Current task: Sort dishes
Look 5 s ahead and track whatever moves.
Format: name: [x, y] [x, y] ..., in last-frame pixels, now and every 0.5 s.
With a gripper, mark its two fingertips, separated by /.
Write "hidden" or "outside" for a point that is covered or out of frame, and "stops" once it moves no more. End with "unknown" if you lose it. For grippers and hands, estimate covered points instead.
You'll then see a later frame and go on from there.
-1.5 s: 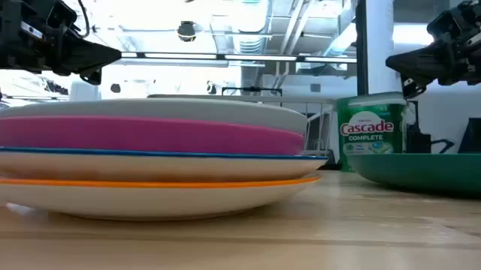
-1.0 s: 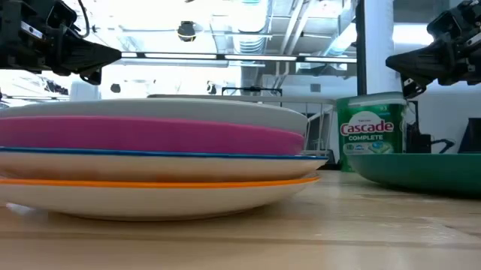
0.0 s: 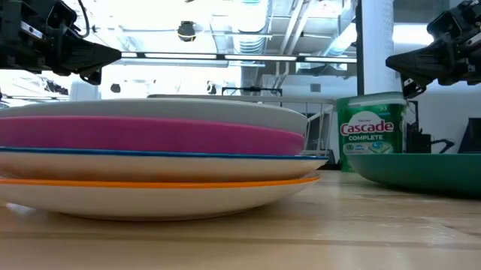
robot's left gripper: [119, 65]/[119, 65] [119, 65]/[119, 65] [119, 65]/[119, 65] [119, 64]/[119, 64] [119, 15]/[119, 15] outside outside outside outside outside outside
robot's right gripper: [387, 64]/[387, 64] [387, 64]/[387, 64] [387, 64]/[387, 64] [387, 64]/[387, 64] [387, 64]/[387, 64] [387, 64]/[387, 64] [387, 64]/[387, 64] [387, 51]/[387, 51] outside outside outside

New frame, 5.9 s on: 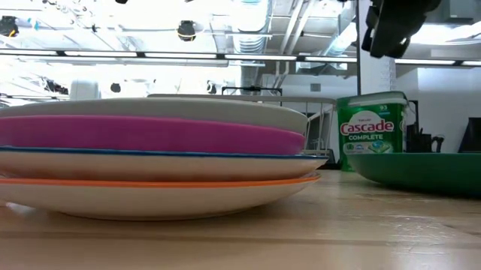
grey plate: [146, 121] [146, 121] [146, 121] [146, 121] [146, 121] [146, 121] [146, 121] [146, 120] [146, 114] [146, 99] [146, 84]
pink plate: [135, 141] [135, 141] [135, 141] [135, 141] [135, 141] [135, 141] [135, 141] [135, 141] [136, 138] [138, 129] [140, 120]
robot's left gripper: outside outside [112, 4]/[112, 4] [115, 6]/[115, 6] [131, 15]/[131, 15] [133, 17]/[133, 17] [133, 17]/[133, 17] [134, 18]/[134, 18] [135, 18]/[135, 18] [138, 20]/[138, 20] [152, 29]/[152, 29]
robot's right gripper: [373, 58]/[373, 58] [347, 54]/[347, 54] [309, 31]/[309, 31] [306, 93]/[306, 93] [303, 98]/[303, 98] [304, 122]/[304, 122] [301, 114]/[301, 114] [298, 111]/[298, 111] [298, 111]/[298, 111] [298, 111]/[298, 111] [291, 135]/[291, 135]

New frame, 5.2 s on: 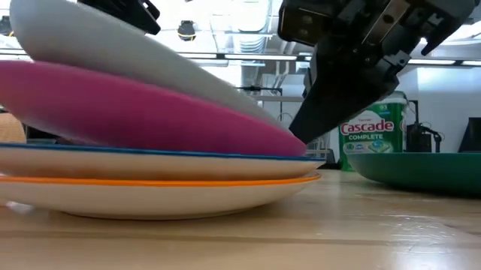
beige plate: hidden hidden hidden hidden [147, 101] hidden hidden hidden hidden hidden [128, 107]
grey plate: [147, 78] [143, 78] [140, 77] [122, 92] [117, 108] [124, 118] [135, 117] [135, 118] [134, 118] [132, 117] [129, 117]
pink plate: [141, 117] [139, 117] [138, 118] [127, 130] [121, 137] [134, 141] [141, 141] [142, 141] [141, 141] [139, 141] [137, 140]
robot's left gripper: [155, 33]/[155, 33] [131, 21]/[131, 21] [93, 49]/[93, 49] [89, 92]/[89, 92] [101, 87]/[101, 87] [97, 94]/[97, 94] [99, 94]/[99, 94] [99, 94]/[99, 94] [99, 94]/[99, 94] [98, 95]/[98, 95] [103, 94]/[103, 94]
robot's right gripper: [291, 149]/[291, 149] [285, 145]/[285, 145] [284, 145]/[284, 145] [284, 144]/[284, 144] [263, 129]/[263, 129] [263, 124]/[263, 124] [275, 125]/[275, 125] [293, 104]/[293, 104] [293, 130]/[293, 130] [292, 133]/[292, 133] [286, 131]/[286, 131]

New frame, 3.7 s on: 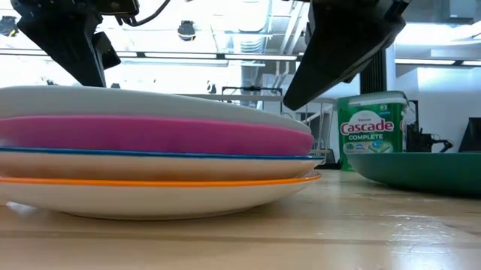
beige plate: hidden hidden hidden [128, 107] [168, 63] [182, 46] [179, 46] [177, 46] [167, 50] [156, 54] [149, 56]
grey plate: [135, 118] [133, 117] [131, 117] [129, 117] [141, 86] [146, 72] [145, 69] [143, 70] [135, 77] [127, 83] [122, 87]
pink plate: [142, 141] [140, 141] [138, 140] [136, 140] [135, 126] [136, 119] [137, 118] [135, 119] [129, 124] [122, 130] [117, 134]
robot's left gripper: [99, 94]/[99, 94] [98, 95]/[98, 95] [99, 95]/[99, 95] [108, 89]/[108, 89] [112, 84]/[112, 84] outside outside outside outside [142, 27]/[142, 27] outside
robot's right gripper: [292, 105]/[292, 105] [293, 132]/[293, 132] [292, 133]/[292, 133] [286, 132]/[286, 132] [280, 149]/[280, 149] [279, 153]/[279, 153] [268, 151]/[268, 151] [268, 150]/[268, 150] [267, 146]/[267, 146] [261, 147]/[261, 147] [260, 147]/[260, 147]

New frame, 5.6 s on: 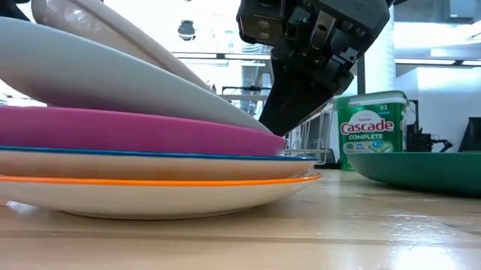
beige plate: [144, 63] [154, 54] [171, 36] [190, 6] [192, 0] [181, 0] [185, 1] [197, 5] [207, 9] [209, 26] [219, 63]
grey plate: [119, 92] [120, 94] [123, 118] stops
pink plate: [116, 137] [123, 140] [126, 143] stops
robot's left gripper: [115, 59]/[67, 75] [123, 55]/[96, 69] [112, 31]/[100, 35] [126, 3]/[117, 6] outside outside outside [200, 3]/[202, 2] outside [209, 7]/[211, 5] [222, 57]/[225, 56]
robot's right gripper: [258, 146]/[258, 146] [256, 141]/[256, 141] [257, 120]/[257, 120] outside outside outside outside [329, 8]/[329, 8] [328, 8]/[328, 8] [323, 10]/[323, 10] [336, 10]/[336, 10]

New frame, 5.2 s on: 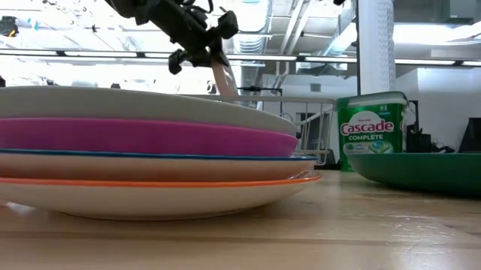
beige plate: [224, 83] [224, 94] [214, 103] [212, 106] [210, 108] [210, 108] [214, 107] hidden hidden hidden hidden
white wire dish rack: [240, 132] [240, 132] [240, 132] [240, 132] [240, 132] [240, 132] [240, 132] [248, 131] stops
robot's left gripper: [225, 67]/[228, 65] [222, 80]/[224, 79] [213, 90]/[216, 88] [213, 92]/[216, 91] [212, 94]/[215, 93] [212, 93]/[215, 92] [218, 92]/[221, 91] [224, 113]/[227, 112] [224, 111]/[232, 109] [237, 96]/[245, 92] [226, 46]/[232, 42]

